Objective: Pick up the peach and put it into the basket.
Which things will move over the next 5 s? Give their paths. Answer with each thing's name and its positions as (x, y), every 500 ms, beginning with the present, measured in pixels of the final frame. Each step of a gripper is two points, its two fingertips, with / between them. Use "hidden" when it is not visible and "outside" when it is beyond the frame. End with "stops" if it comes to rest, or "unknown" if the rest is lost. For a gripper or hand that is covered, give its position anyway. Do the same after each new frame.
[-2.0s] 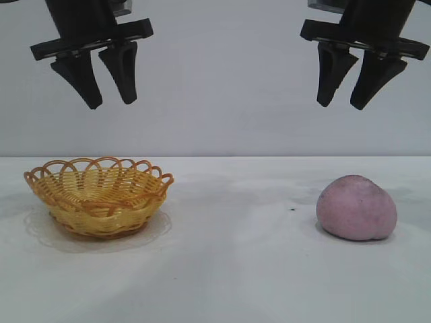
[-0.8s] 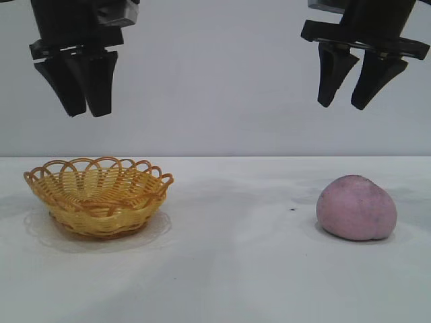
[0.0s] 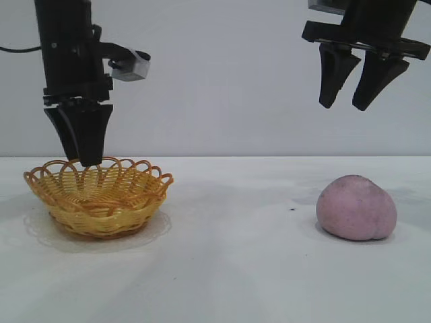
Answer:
yellow wicker basket: (99, 197) (103, 196) (125, 180) (176, 146) (199, 176) (195, 198) (195, 205) stops
left gripper: (75, 160)/(92, 164) (77, 177)/(83, 183) (78, 163)/(84, 164) (101, 134)/(114, 129) (111, 173)/(126, 165) (99, 195)/(128, 183) (71, 199)/(143, 173) outside outside outside outside

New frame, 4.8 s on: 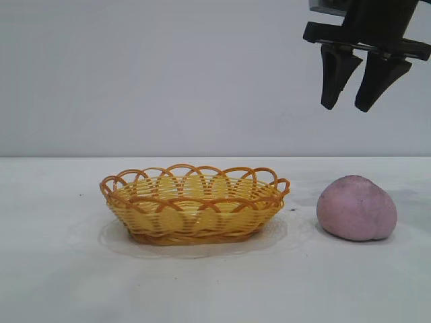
pink peach: (356, 209) (356, 209) (356, 209) (356, 209) (356, 209) (356, 209) (356, 209) (356, 211) (350, 172) (332, 126) (247, 157)
right gripper: (327, 107)/(362, 110) (330, 102)/(366, 105) (336, 91)/(372, 95) (352, 67)/(389, 73) (361, 56)/(399, 64) (353, 91)/(392, 99) (346, 148)/(385, 152) (348, 183)/(380, 185) (345, 153)/(369, 152) (332, 107)/(348, 102) (245, 140)/(261, 134)

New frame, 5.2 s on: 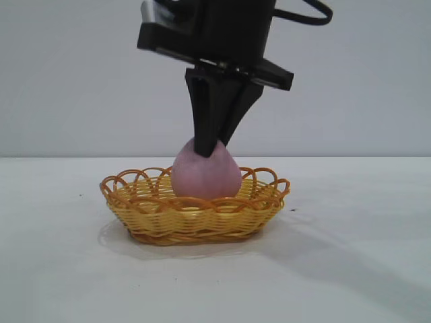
pink peach: (206, 172) (203, 194) stops
right gripper: (203, 155)/(220, 149) (183, 158)/(224, 158) (236, 118)/(275, 118) (346, 104)/(364, 106) (430, 94)/(430, 97) outside outside outside outside outside outside

